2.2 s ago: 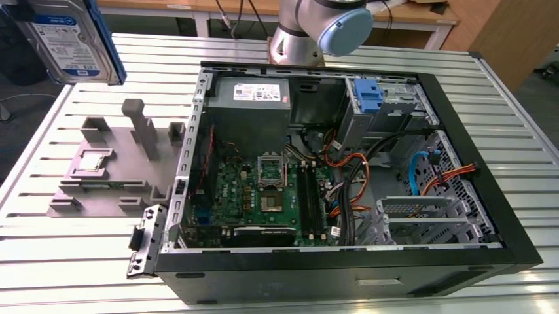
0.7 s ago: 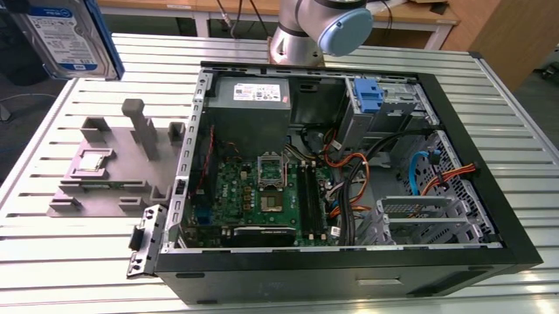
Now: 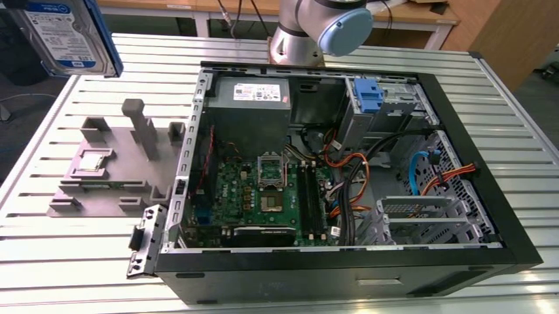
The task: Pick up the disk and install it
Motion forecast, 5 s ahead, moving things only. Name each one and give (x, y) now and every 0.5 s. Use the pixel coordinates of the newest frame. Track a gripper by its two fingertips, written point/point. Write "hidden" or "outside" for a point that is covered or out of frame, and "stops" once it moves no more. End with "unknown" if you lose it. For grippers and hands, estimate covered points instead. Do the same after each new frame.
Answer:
hard disk in blue caddy: (63, 30) (62, 27) (61, 25) (60, 23) (60, 22) (58, 20) (57, 17) (57, 15) (55, 13) stops
gripper: outside/(20, 9) outside/(18, 6) outside/(16, 3) outside/(15, 0) outside outside outside outside outside stops

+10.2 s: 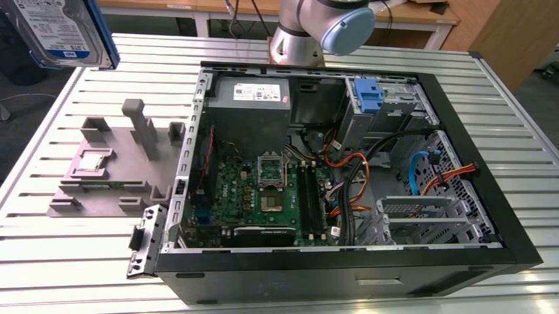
hard disk in blue caddy: (57, 19) (57, 20) (58, 20) (61, 21) (64, 21) (65, 22) (66, 23) (67, 24) (68, 25) stops

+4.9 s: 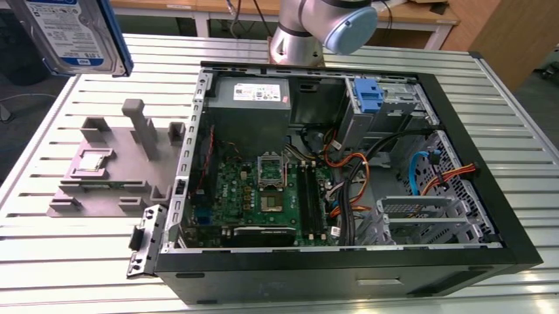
hard disk in blue caddy: (70, 26) (75, 26) (79, 26) (81, 26) (83, 26) (85, 26) (86, 26) (90, 26) (93, 26) (95, 27) (98, 27)
gripper: outside outside/(29, 0) outside/(34, 0) outside/(35, 1) outside/(37, 1) outside/(40, 1) outside/(43, 1) outside/(46, 1) outside/(51, 1) outside/(54, 2) outside/(56, 2)

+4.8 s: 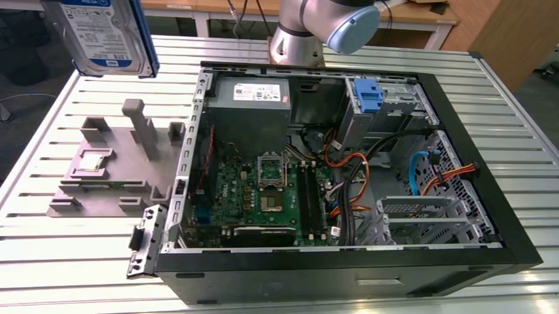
hard disk in blue caddy: (97, 27) (98, 28) (98, 29) (97, 31) (97, 32) (98, 33) (99, 34) (100, 35) (102, 36) (107, 36) (111, 36)
gripper: outside/(56, 2) outside/(56, 3) outside/(55, 4) outside/(54, 6) outside/(53, 8) outside/(51, 9) outside/(51, 10) outside/(55, 11) outside/(61, 11) outside/(67, 11) outside/(72, 11)

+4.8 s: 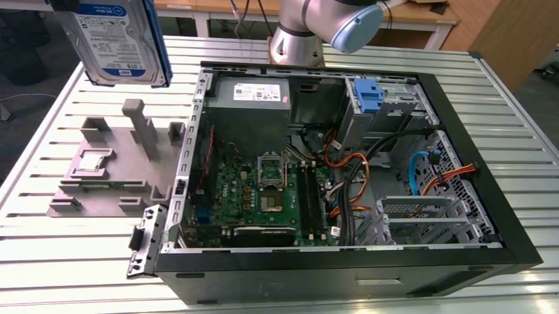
hard disk in blue caddy: (110, 36) (112, 36) (112, 37) (112, 39) (111, 41) (110, 43) (109, 44) (108, 45) (108, 46) stops
gripper: outside/(70, 11) (82, 0)/(73, 12) (82, 1)/(73, 13) (81, 3)/(72, 15) (80, 4)/(70, 17) (79, 6)/(69, 18) (78, 7)/(68, 20) (77, 9)/(67, 21) (76, 10)/(66, 22) stops

